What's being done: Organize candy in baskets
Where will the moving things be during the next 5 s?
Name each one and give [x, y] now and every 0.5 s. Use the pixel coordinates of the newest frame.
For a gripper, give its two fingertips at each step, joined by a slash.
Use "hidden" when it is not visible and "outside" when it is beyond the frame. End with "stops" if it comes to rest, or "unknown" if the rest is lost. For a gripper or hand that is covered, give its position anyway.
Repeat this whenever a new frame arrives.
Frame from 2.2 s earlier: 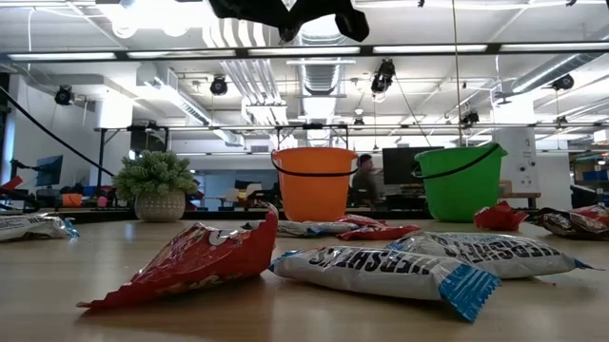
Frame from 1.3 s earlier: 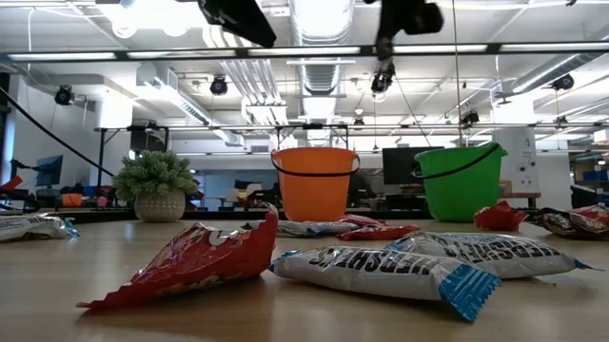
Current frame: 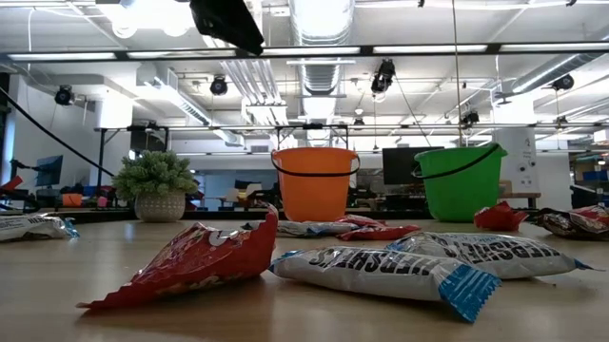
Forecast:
robot's left gripper: [261, 51]/[262, 43] [259, 44]/[260, 31] [257, 39]/[258, 24] [255, 37]/[257, 20] [255, 36]/[256, 19] [233, 26]/[231, 9] [204, 9]/outside outside [192, 6]/outside [194, 10]/outside [194, 10]/outside
robot's right gripper: outside outside outside outside outside outside [380, 4]/[385, 22] [348, 81]/[355, 92] [345, 145]/[350, 152] [348, 174]/[352, 183] [348, 200]/[352, 207]

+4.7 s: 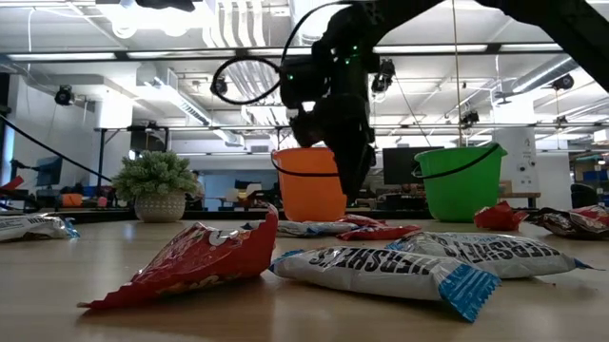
red candy packet: [362, 222] [362, 222] [366, 222] [371, 202] [363, 126] [377, 116] [390, 108] [398, 111] [406, 114] [412, 116] hidden
robot's left gripper: [194, 10]/outside [194, 10]/outside [194, 10]/outside [194, 9]/outside [203, 18]/[203, 9] [201, 42]/[205, 39] [200, 62]/[207, 60] [205, 77]/[215, 74] [195, 83]/[205, 81] [206, 85]/[214, 82] [218, 95]/[223, 92]
robot's right gripper: [346, 185]/[351, 193] [349, 210]/[353, 216] [357, 222]/[361, 225] [368, 194]/[368, 194] [362, 121]/[362, 121] [375, 107]/[375, 107] [390, 110]/[390, 110] [402, 117]/[402, 117] [404, 119]/[405, 119] [416, 116]/[416, 116] [441, 110]/[441, 110]

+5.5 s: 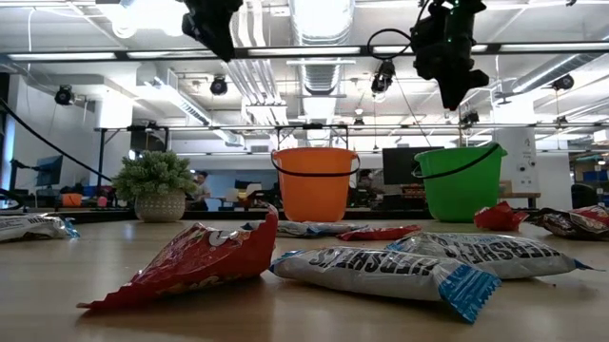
robot's left gripper: [228, 61]/[232, 57] [216, 63]/[219, 60] [208, 62]/[209, 58] [211, 27]/[212, 14] [178, 26]/[178, 11] [141, 21]/outside [121, 9]/outside [98, 16]/outside [46, 74]/[35, 59] [77, 82]/[67, 65] [88, 79]/[78, 60]
robot's right gripper: [447, 110]/[452, 112] [445, 109]/[454, 113] [432, 102]/[440, 107] [423, 99]/[431, 105] [417, 92]/[425, 99] [410, 77]/[418, 86] [412, 52]/[419, 64] [422, 30]/[428, 44] [426, 25]/[432, 39] [453, 28]/[459, 42] [428, 67]/[436, 82]

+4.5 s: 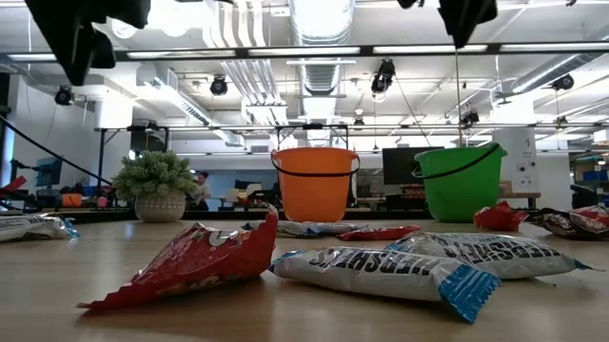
robot's left gripper: [77, 82]/[67, 65] [88, 79]/[78, 60] [86, 76]/[76, 56] [88, 75]/[78, 55] [90, 74]/[80, 53] [92, 73]/[83, 53] [92, 73]/[83, 52] [88, 71]/[79, 49] [84, 68]/[73, 45] [83, 68]/[72, 44] [76, 64]/[65, 39]
robot's right gripper: [453, 28]/[459, 42] [428, 67]/[436, 82] [403, 121]/[415, 134] [395, 153]/[404, 166] [379, 177]/[383, 188] [375, 205]/[374, 213] [393, 250]/[390, 252] [406, 284]/[403, 283] [402, 271]/[402, 272] [400, 282]/[402, 279] [405, 295]/[407, 292]

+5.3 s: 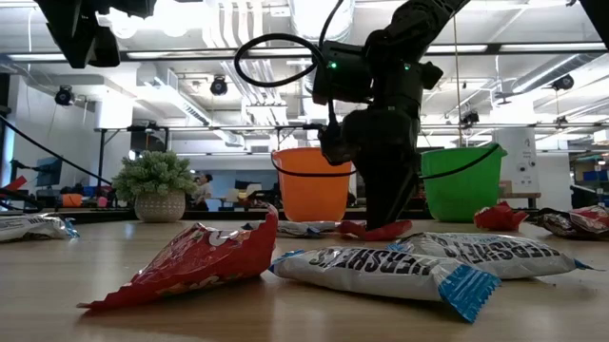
red Skittles packet: [375, 230] [392, 229] [400, 229] [395, 221] [389, 218] [376, 231] [376, 231] [377, 231] [377, 231] [378, 229] [393, 220]
robot's right gripper: [411, 295]/[413, 294] [422, 279]/[422, 279] [399, 228]/[399, 228] [391, 211]/[391, 211] [393, 195]/[393, 195] [388, 197]/[388, 197] [376, 191]/[378, 196] [372, 228]/[382, 231] [389, 271]/[396, 269] [397, 263]/[397, 263] [386, 204]/[386, 204]

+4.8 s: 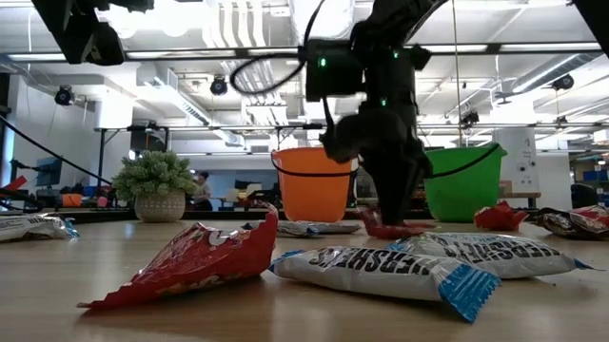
red Skittles packet: [393, 226] [394, 212] [383, 155] [360, 124] [337, 93] [323, 75] [323, 75] [324, 77] [324, 73] [324, 61] [315, 50]
robot's left gripper: [72, 59]/[56, 32] [72, 59]/[56, 32] [115, 44]/[100, 10] [212, 55]/[210, 27] [270, 57]/[277, 27] [296, 71]/[305, 42] [321, 67]/[329, 40] [310, 92]/[316, 76] [320, 76]/[321, 71] [321, 59]/[321, 59] [315, 44]/[315, 44]
robot's right gripper: [390, 216]/[390, 216] [393, 202]/[393, 202] [381, 145]/[381, 145] [350, 101]/[350, 101] [323, 70]/[323, 70] [323, 72]/[323, 72] [323, 70]/[323, 70] [324, 70]/[324, 71] [323, 65]/[323, 65] [319, 54]/[319, 54] [325, 30]/[329, 38]

